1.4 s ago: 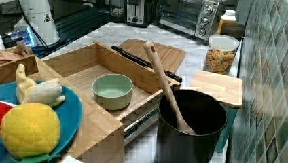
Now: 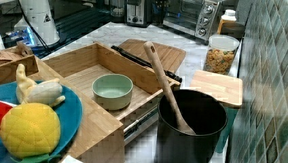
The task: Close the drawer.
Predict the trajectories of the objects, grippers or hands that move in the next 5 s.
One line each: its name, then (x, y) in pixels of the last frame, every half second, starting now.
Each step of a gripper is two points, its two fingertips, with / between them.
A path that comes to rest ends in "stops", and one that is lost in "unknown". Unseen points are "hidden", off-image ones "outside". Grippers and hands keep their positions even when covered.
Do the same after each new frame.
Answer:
wooden drawer with black handle: (112, 85) (112, 85) (112, 85) (112, 85) (112, 85) (111, 86) (104, 89) (86, 98) (71, 106) (61, 113) (61, 113)
black robot gripper: (158, 24)/(161, 25) (158, 39)/(161, 40) (158, 54)/(161, 55) (157, 66)/(160, 67) (152, 67)/(154, 68) (147, 68)/(149, 69) (136, 72)/(139, 74) (117, 82)/(120, 83) (102, 90)/(105, 91) (91, 95)/(94, 97) (91, 95)/(94, 97)

